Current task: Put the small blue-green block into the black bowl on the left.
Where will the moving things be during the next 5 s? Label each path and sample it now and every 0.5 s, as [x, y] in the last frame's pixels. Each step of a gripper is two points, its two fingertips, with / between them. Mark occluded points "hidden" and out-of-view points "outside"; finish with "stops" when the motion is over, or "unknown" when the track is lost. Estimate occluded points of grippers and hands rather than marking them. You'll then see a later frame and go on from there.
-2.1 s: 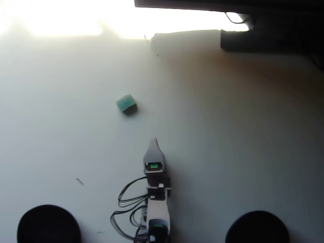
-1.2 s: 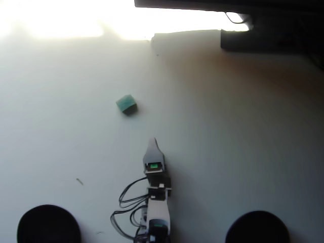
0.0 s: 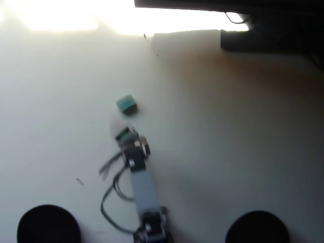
gripper: [121, 122]/[131, 139] [114, 113]/[124, 129] [120, 107]/[130, 124] [127, 110]/[134, 128] [129, 110]/[135, 126] [128, 108]/[135, 124] [129, 97]/[132, 109] [126, 95]/[132, 113] [123, 98]/[132, 116] [124, 98]/[133, 116] [123, 110]/[132, 127]

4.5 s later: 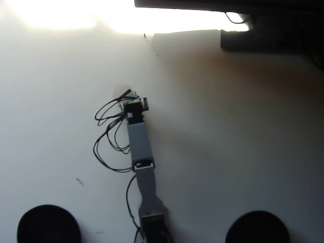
small blue-green block: hidden hidden hidden [115, 116] [98, 141] [81, 179] [66, 220] [59, 238] [56, 230] [51, 239] [54, 242]
gripper: [124, 98]/[132, 116] [123, 109]/[132, 126] [122, 105]/[130, 119] [120, 123]/[123, 128] [98, 147]/[102, 151] [80, 192]/[86, 195] [67, 231]/[74, 231] [69, 241]/[75, 241] [64, 233]/[69, 232] [53, 203]/[72, 208] [121, 150]/[129, 165]

